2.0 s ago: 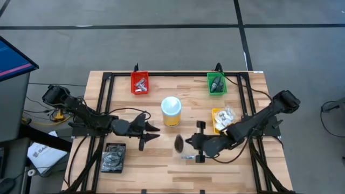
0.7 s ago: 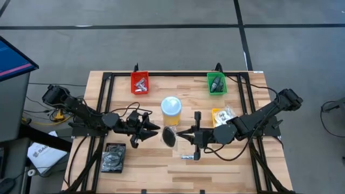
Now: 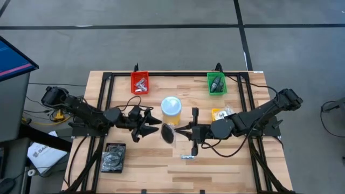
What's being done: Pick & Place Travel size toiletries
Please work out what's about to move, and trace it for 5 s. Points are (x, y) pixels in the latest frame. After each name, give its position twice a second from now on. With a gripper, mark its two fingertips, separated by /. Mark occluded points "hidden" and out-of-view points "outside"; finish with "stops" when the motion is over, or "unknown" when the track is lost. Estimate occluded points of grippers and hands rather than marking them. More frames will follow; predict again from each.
black round item in clear wrapper: (168, 133) (166, 130) (165, 130) (164, 131) (156, 140) (141, 148) (126, 156) (117, 159) (114, 159) stops
robot's left gripper: (162, 122)/(160, 129) (162, 123)/(160, 128) (166, 127)/(163, 133) (165, 130)/(164, 131) (157, 140)/(157, 141) (139, 147)/(139, 148) (129, 155)/(129, 155) (116, 161)/(116, 161) (111, 158)/(112, 158) (115, 152)/(116, 153) (113, 153)/(116, 155)
robot's right gripper: (174, 130)/(174, 130) (172, 125)/(172, 125) (173, 124)/(173, 124) (174, 124)/(174, 124) (176, 128)/(176, 124) (179, 129)/(179, 124) stops

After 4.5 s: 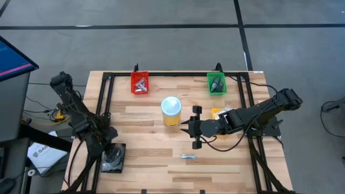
small silver toiletry packet: (188, 157) (188, 157) (188, 157) (188, 157) (188, 157) (187, 158) (187, 158) (186, 159) (183, 154) (175, 142) (169, 134)
robot's left gripper: (115, 152)/(116, 153) (113, 153)/(115, 155) (112, 149)/(116, 153) (122, 136)/(124, 140) (128, 130)/(130, 134) (133, 129)/(135, 133) (137, 128)/(138, 132) (138, 128)/(140, 132) (143, 131)/(144, 135) (149, 129)/(150, 134) (158, 129)/(158, 134)
robot's right gripper: (181, 129)/(181, 124) (181, 129)/(181, 124) (183, 131)/(183, 127) (191, 144)/(191, 140) (195, 155)/(195, 151) (192, 159)/(192, 155) (192, 162)/(192, 158) (192, 161)/(192, 159) (186, 154)/(186, 153) (178, 143)/(178, 141) (171, 135)/(171, 133)

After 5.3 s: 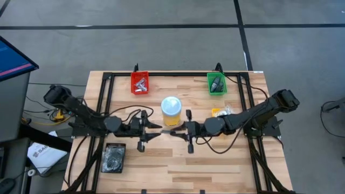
small silver toiletry packet: (168, 132) (167, 129) (167, 127) (167, 127) (167, 127) (162, 120) (154, 105) (146, 91) (142, 87) stops
robot's left gripper: (162, 127)/(162, 133) (166, 126)/(165, 131) (166, 124)/(165, 130) (166, 126)/(165, 127) (166, 127)/(166, 127) (162, 120)/(162, 120) (152, 104)/(152, 104) (146, 88)/(147, 88) (139, 82)/(139, 82) (134, 78)/(135, 78) (136, 79)/(136, 79)
robot's right gripper: (170, 133)/(170, 131) (169, 131)/(170, 129) (169, 130)/(169, 128) (169, 129)/(169, 127) (170, 132)/(170, 127) (172, 133)/(172, 128) (174, 134)/(174, 130) (175, 138)/(175, 134) (176, 141)/(176, 136) (176, 139)/(176, 134) (175, 137)/(175, 133)

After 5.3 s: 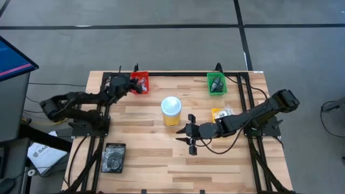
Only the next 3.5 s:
robot's left gripper: (138, 78)/(138, 79) (139, 80)/(141, 82) (136, 79)/(140, 81) (140, 97)/(142, 101) (141, 105)/(142, 110) (137, 105)/(138, 110) (134, 108)/(135, 113) (134, 108)/(134, 114)
robot's right gripper: (176, 138)/(176, 134) (175, 138)/(176, 133) (176, 138)/(176, 133) (178, 137)/(178, 132) (187, 129)/(188, 125) (202, 120)/(202, 116) (212, 114)/(212, 110) (216, 117)/(216, 113)

